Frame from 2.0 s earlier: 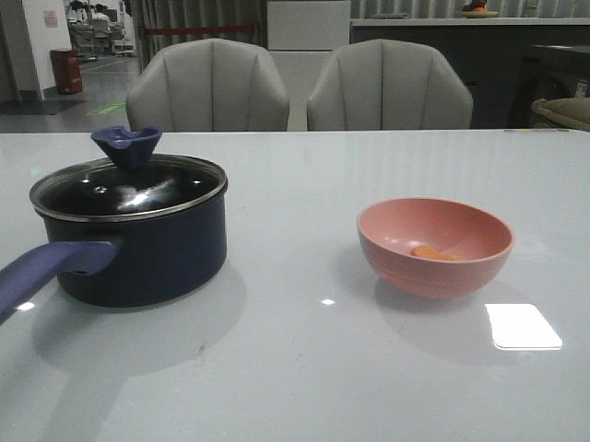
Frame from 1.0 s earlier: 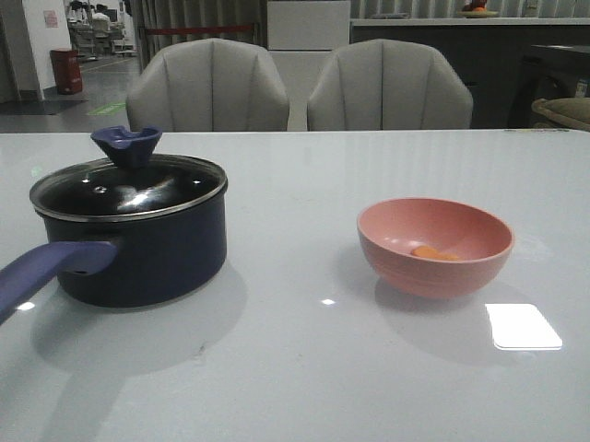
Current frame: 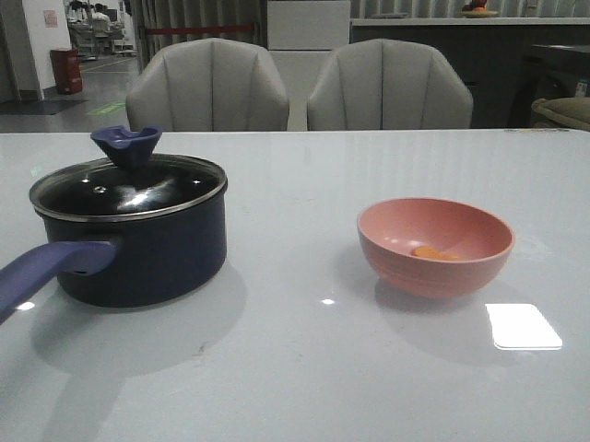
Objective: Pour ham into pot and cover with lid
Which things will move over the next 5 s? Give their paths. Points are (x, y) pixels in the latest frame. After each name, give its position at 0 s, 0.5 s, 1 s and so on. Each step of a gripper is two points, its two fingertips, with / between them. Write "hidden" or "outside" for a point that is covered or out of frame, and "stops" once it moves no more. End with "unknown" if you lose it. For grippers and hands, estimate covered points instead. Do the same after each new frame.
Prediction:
glass lid with blue knob: (128, 182) (128, 182) (128, 182) (128, 182) (128, 182) (122, 168) (82, 132) (9, 114) hidden (4, 257) (4, 257)
robot's left gripper: outside outside (39, 137)/(118, 122) (159, 165)/(227, 159) (169, 195)/(234, 192) (183, 184)/(230, 182) (142, 121)/(192, 120) outside outside outside/(10, 281) outside

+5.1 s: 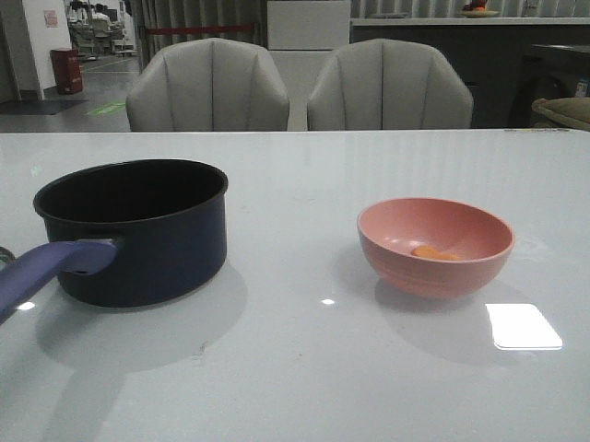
pink bowl: (435, 247) (435, 247) (435, 247) (435, 247) (436, 247) (437, 247) (391, 201) (300, 125) (158, 72) (132, 75) (120, 91)
orange ham slices: (435, 256) (435, 256) (435, 256) (435, 256) (435, 256) (435, 256) (389, 211) (297, 138) (165, 102) (154, 123) hidden
robot's right gripper: outside outside outside outside outside (498, 176)/(551, 183) (482, 190)/(500, 192) (328, 65)/(345, 67) outside/(237, 3) outside outside

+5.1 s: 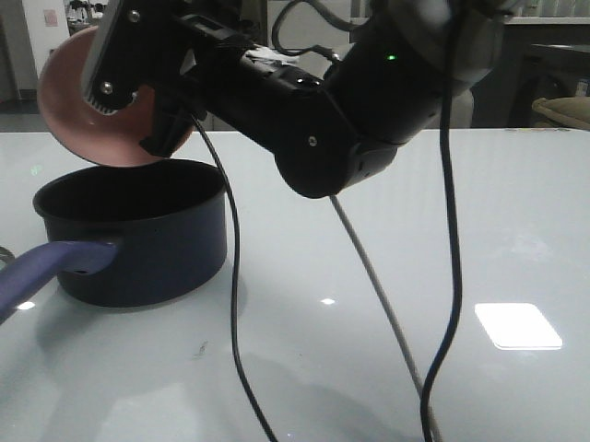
pink bowl: (118, 95) (105, 83) (303, 77) (415, 178) (419, 227) (419, 239) stops
robot's right gripper: outside (175, 17)/(194, 18) (355, 18)/(372, 20) (458, 133)/(475, 134) (446, 189)/(480, 191) (466, 37)/(514, 39) outside outside stops

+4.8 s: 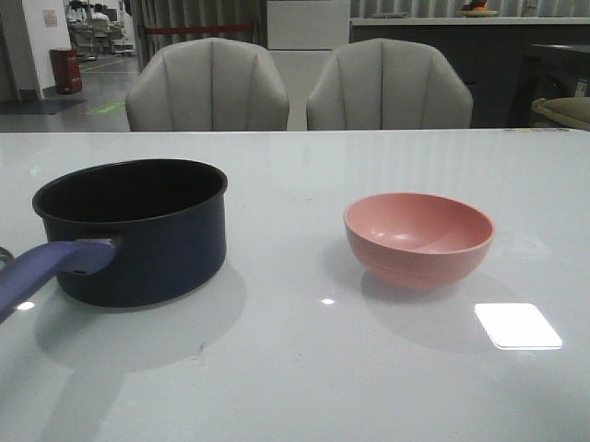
glass lid with blue knob: (4, 257) (4, 257) (21, 230) (51, 185) (81, 139) (132, 150) (131, 170) (133, 177) (133, 178) (130, 178) (126, 181)
robot's left gripper: outside outside outside outside (56, 145)/(102, 142) (186, 172)/(227, 173) (180, 182)/(219, 185) (181, 192)/(222, 195) (172, 193)/(223, 198) (163, 179)/(215, 186) (162, 158)/(216, 162)

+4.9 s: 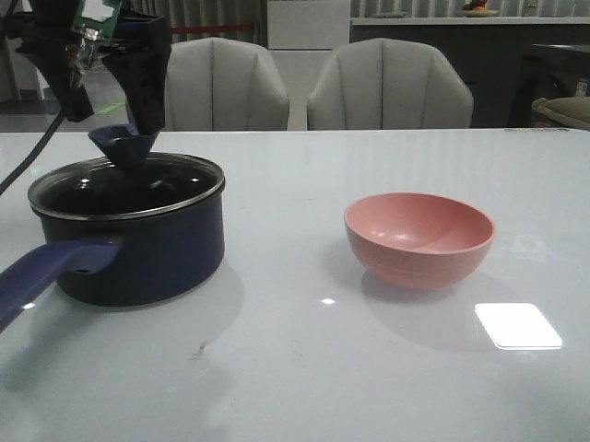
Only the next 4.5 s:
robot's left gripper: (159, 160)/(212, 166) (114, 12)/(177, 4) outside outside stops

